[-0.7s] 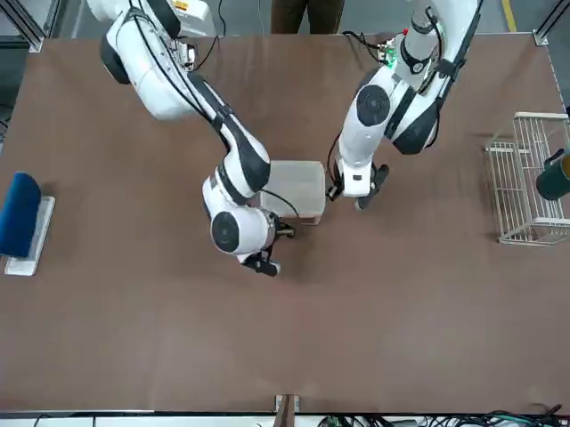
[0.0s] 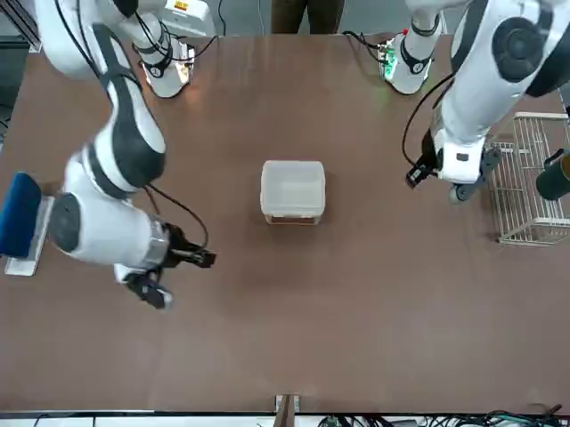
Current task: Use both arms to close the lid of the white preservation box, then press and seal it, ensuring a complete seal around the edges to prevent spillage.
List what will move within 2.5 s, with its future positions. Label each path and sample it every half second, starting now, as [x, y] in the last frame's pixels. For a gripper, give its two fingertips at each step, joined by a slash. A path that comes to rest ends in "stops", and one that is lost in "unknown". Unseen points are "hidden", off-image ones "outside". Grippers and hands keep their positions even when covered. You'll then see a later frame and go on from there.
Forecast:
left gripper: [209, 266]/[215, 257] [133, 240]/[136, 231] [88, 208]/[91, 200] [62, 187]/[65, 179] stops
right gripper: [407, 180]/[412, 188] [456, 168]/[460, 177] [462, 149]/[465, 158] [468, 132]/[471, 140] [472, 124]/[476, 132] [473, 125]/[476, 133]

